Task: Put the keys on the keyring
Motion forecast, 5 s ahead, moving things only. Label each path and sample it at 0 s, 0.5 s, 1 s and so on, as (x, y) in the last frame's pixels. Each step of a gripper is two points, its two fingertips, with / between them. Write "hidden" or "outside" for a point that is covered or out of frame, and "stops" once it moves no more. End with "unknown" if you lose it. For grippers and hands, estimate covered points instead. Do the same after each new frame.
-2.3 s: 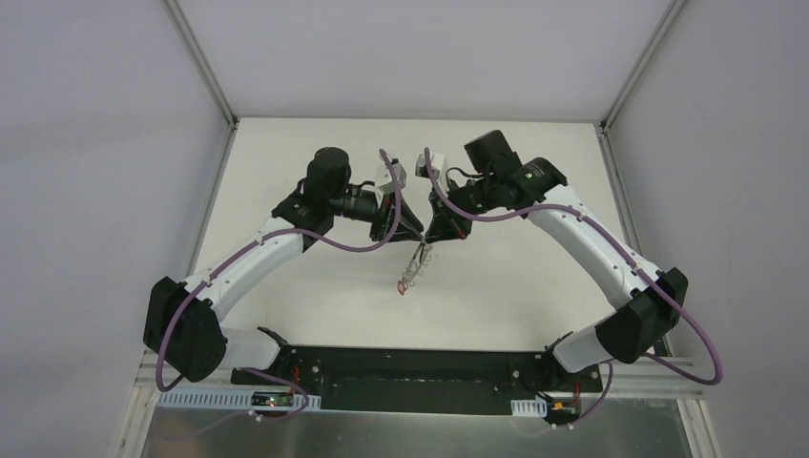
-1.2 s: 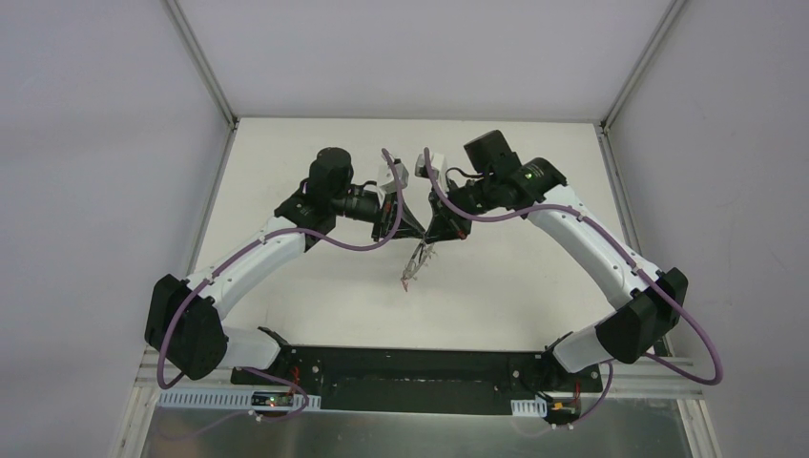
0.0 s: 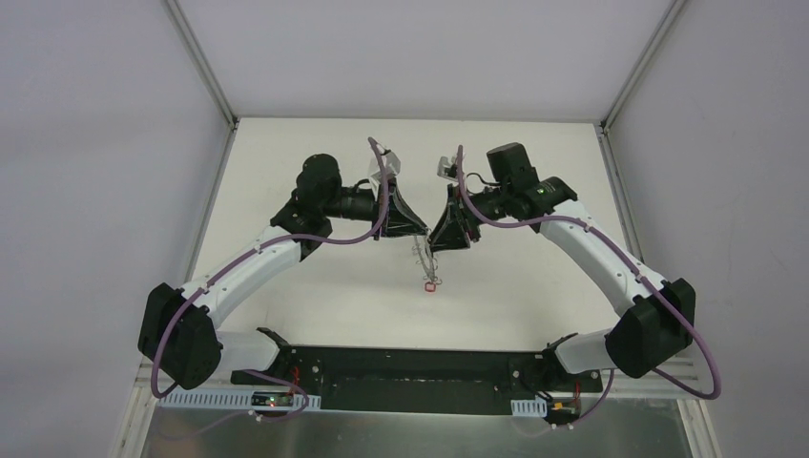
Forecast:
large metal keyring disc: (426, 257) (410, 258) (413, 257) (416, 257) (416, 257) (416, 257) (422, 259) (431, 263) (435, 234) (433, 208) (414, 228)
key with red tag: (431, 286) (426, 290) (436, 288) (430, 292) (422, 295) (414, 297) (406, 285) (402, 271) (421, 247) (435, 220) (400, 218)
key with black tag: hidden (417, 251) (418, 251) (422, 249) (425, 248) (428, 247) (427, 245) (426, 242) hidden hidden (409, 230)
robot's left gripper: (428, 229)/(428, 229) (431, 227)/(431, 227) (430, 230)/(430, 230) (428, 232)/(428, 232) (424, 239)/(424, 239) (420, 240)/(420, 240) (418, 234)/(418, 235) (419, 232)/(419, 232) (396, 216)/(397, 217) (377, 209)/(378, 211) (354, 206)/(356, 208)
robot's right gripper: (429, 248)/(430, 241) (426, 247)/(427, 247) (428, 246)/(428, 246) (433, 243)/(433, 243) (437, 244)/(437, 244) (436, 242)/(436, 242) (438, 237)/(438, 237) (439, 238)/(439, 238) (437, 216)/(437, 216) (441, 194)/(441, 194) (411, 239)/(411, 239)

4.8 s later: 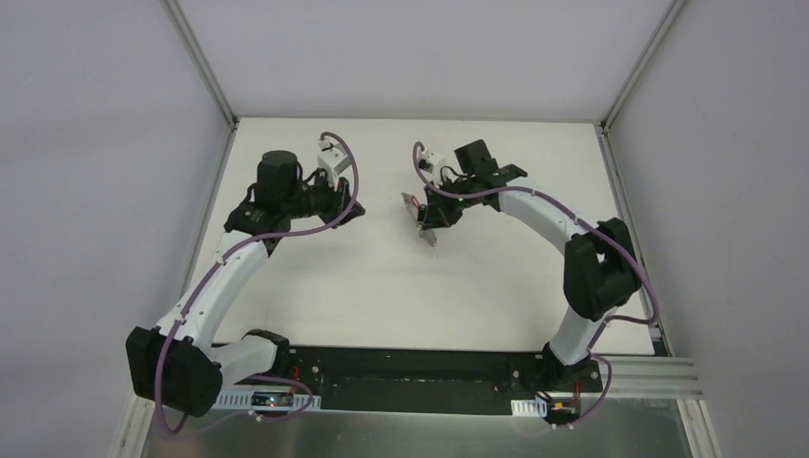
large metal keyring disc: (420, 219) (405, 241) (412, 240) (411, 240) (412, 237) (412, 235) (412, 235) (412, 233) (413, 230) (414, 224) (416, 220)
key with red tag: (416, 205) (374, 239) (374, 238) (374, 238) (374, 237) (374, 237) (374, 237) (375, 235) (375, 234) (377, 230) (379, 226)
key with black tag: (421, 215) (390, 253) (398, 274) (396, 278) (397, 277) (398, 276) (398, 276) (399, 274) (399, 270) (400, 264) (401, 259)
robot's left gripper: (363, 207)/(365, 209) (350, 207)/(352, 209) (347, 209)/(350, 211) (341, 206)/(345, 209) (321, 198)/(343, 210) (302, 192)/(333, 203) (289, 186)/(325, 195) (292, 191)/(326, 198) (294, 197)/(328, 205) (296, 198)/(329, 205) (286, 194)/(321, 200)
robot's right gripper: (424, 226)/(424, 226) (405, 248)/(405, 248) (405, 264)/(405, 264) (403, 278)/(408, 273) (407, 267)/(423, 247) (413, 253)/(431, 234) (413, 220)/(434, 200) (408, 214)/(431, 200) (414, 222)/(437, 205) (421, 208)/(445, 190) (434, 195)/(461, 178)

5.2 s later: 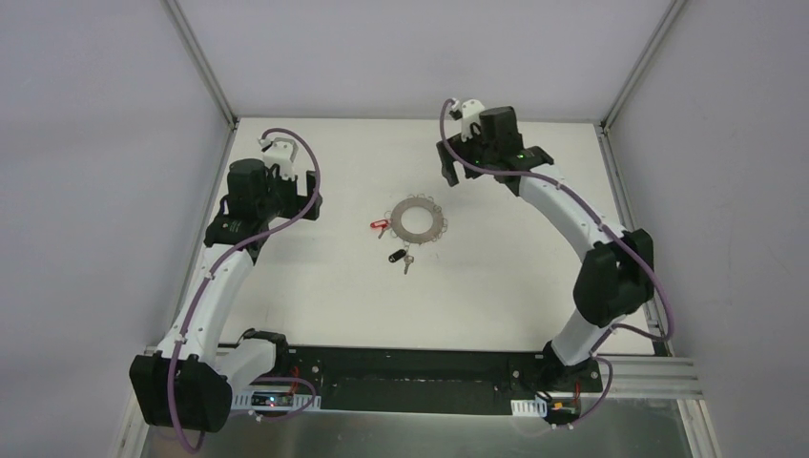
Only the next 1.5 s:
robot's left gripper: (284, 192)/(320, 198) (271, 187)/(310, 194) (261, 183)/(302, 193) (278, 195)/(316, 204)
robot's right gripper: (444, 172)/(475, 157) (476, 170)/(512, 162) (492, 193)/(530, 186) (497, 194)/(532, 191)

